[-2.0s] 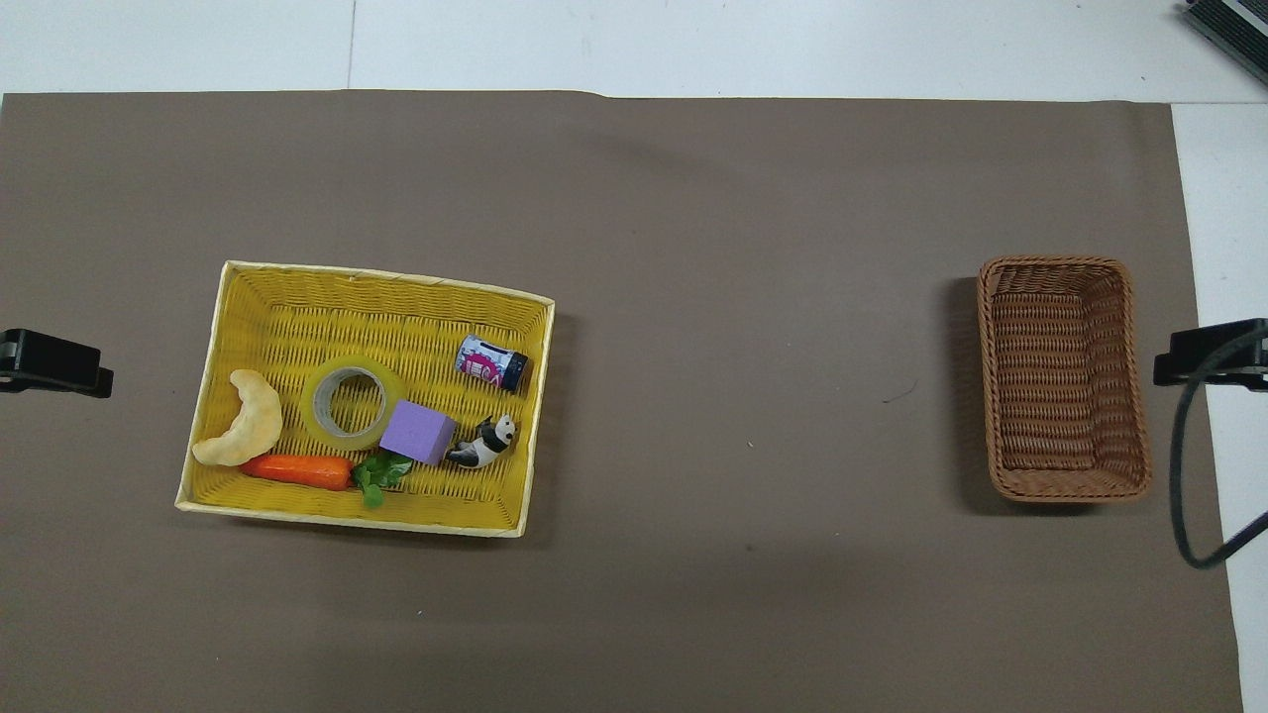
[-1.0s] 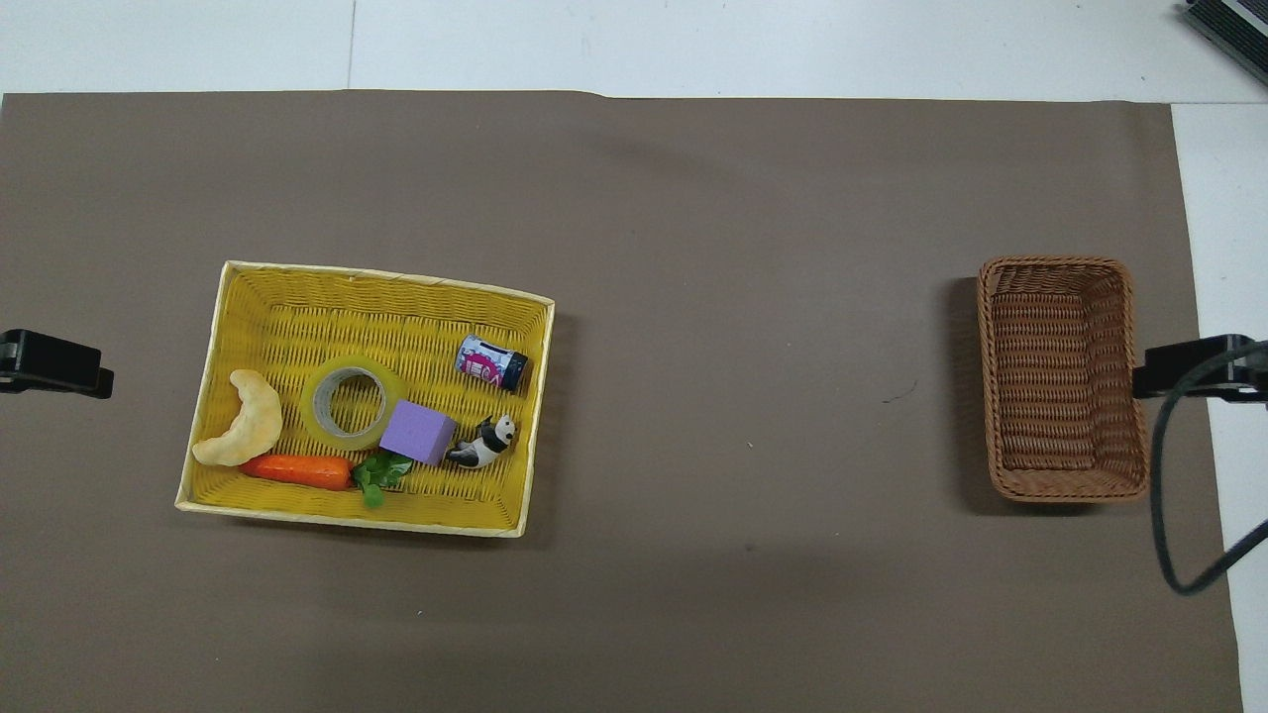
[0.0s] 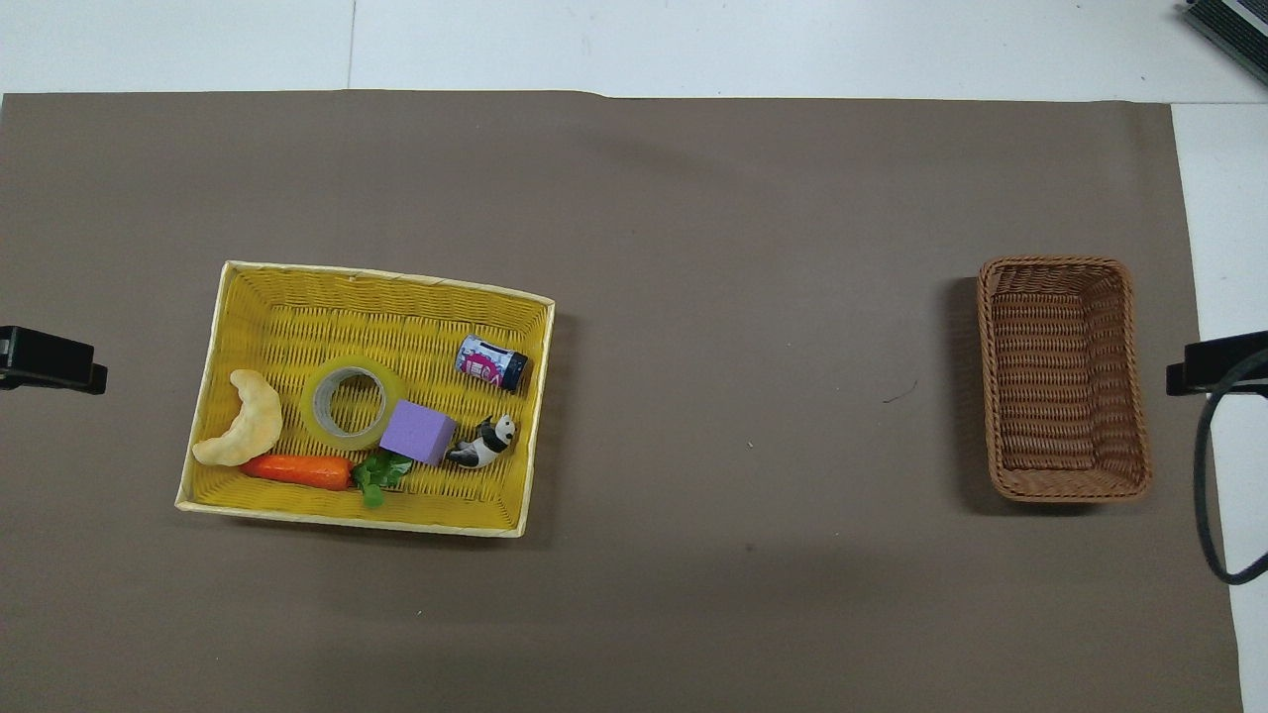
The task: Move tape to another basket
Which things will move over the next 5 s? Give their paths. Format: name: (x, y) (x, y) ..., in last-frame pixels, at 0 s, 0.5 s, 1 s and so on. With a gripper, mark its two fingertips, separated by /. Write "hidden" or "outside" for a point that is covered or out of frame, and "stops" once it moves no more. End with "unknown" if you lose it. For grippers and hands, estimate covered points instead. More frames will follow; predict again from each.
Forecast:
yellow tape roll: (351, 402) (351, 402) (351, 402) (351, 402) (351, 402) (348, 406) (339, 402) (365, 384) (449, 375) (600, 378) (741, 403)
robot's left gripper: (91, 370)/outside (100, 354)/outside (182, 356)/(80, 361) (255, 375)/(169, 378) (340, 390)/(267, 389) (340, 408)/(309, 408) (303, 398)/(285, 399) (310, 382)/(292, 382) (455, 376)/(438, 378) (567, 366)/(553, 370) (719, 399)/(702, 400)
robot's right gripper: outside/(1177, 381) outside/(1177, 381) outside/(1160, 393) (1259, 389)/(1141, 392) (1258, 386)/(1140, 389) (1258, 385)/(1140, 388) (1258, 385)/(1140, 388) (1204, 377)/(1092, 385) (1060, 370)/(963, 386) (945, 380)/(866, 390) (810, 360)/(732, 374)

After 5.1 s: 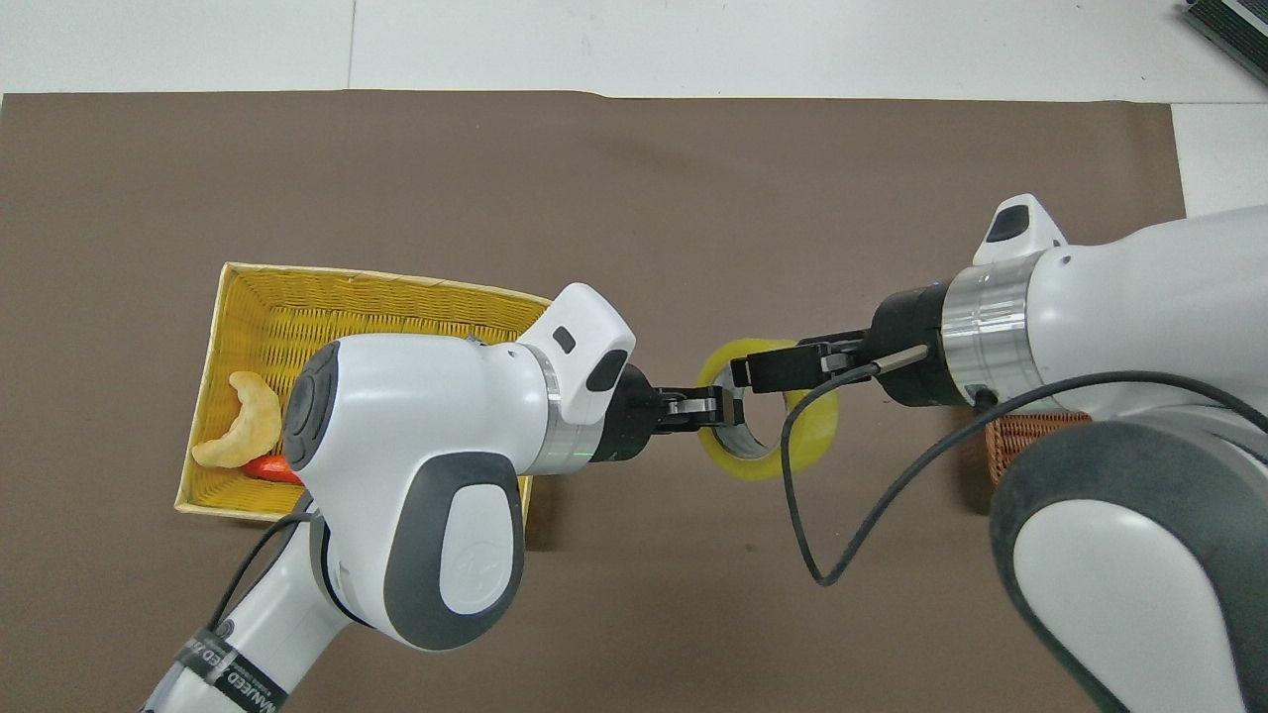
yellow tape roll: (767, 408) (786, 363) (796, 345) (817, 357) (861, 371) (940, 359) (1037, 333) (1049, 344) (1060, 349) stops
robot's left gripper: (731, 407)/(714, 409) (754, 375)/(737, 382) (767, 356)/(750, 365) (779, 326)/(719, 376) (648, 347)/(584, 399) (508, 338)/(427, 365) (324, 306)/(240, 325) (196, 341)/(98, 348) (193, 341)/(95, 348) (153, 346)/(58, 357) (155, 345)/(59, 356)
robot's right gripper: (817, 357)/(740, 373) (851, 359)/(780, 382) (819, 372)/(784, 383) (830, 372)/(820, 375) (876, 376)/(876, 376) (992, 359)/(992, 359) (1051, 347)/(1051, 347) (1060, 360)/(1060, 360) (1080, 352)/(1046, 353) (1116, 313)/(1069, 315) (1138, 262)/(1070, 262)

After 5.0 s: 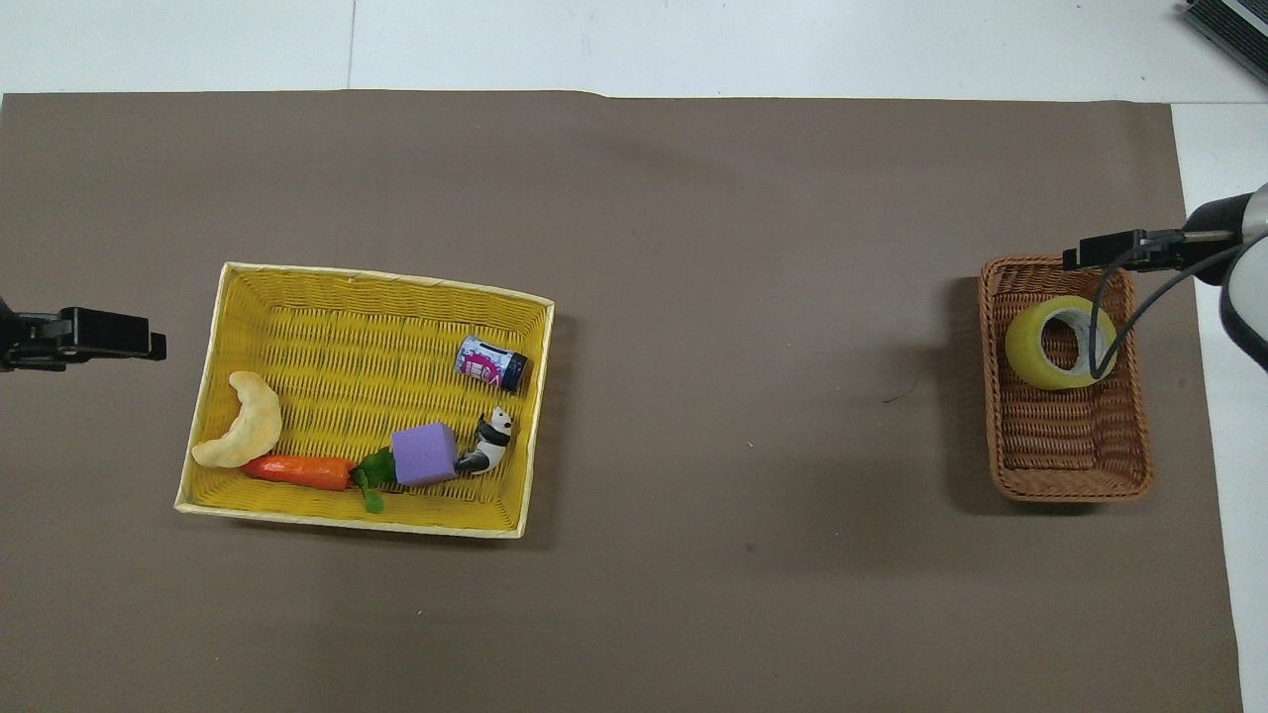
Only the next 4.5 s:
robot's left gripper: (155, 345)/(59, 356) (130, 345)/(16, 344) (113, 350)/outside (67, 361)/outside stops
robot's right gripper: (1138, 261)/(1068, 260) (1108, 264)/(1022, 253) (1185, 320)/(1076, 305) (1258, 363)/(1137, 348) outside/(1147, 369) (1265, 377)/(1142, 377) (1264, 385)/(1141, 386) (1265, 394)/(1142, 394) outside/(1178, 385) outside/(1177, 368)

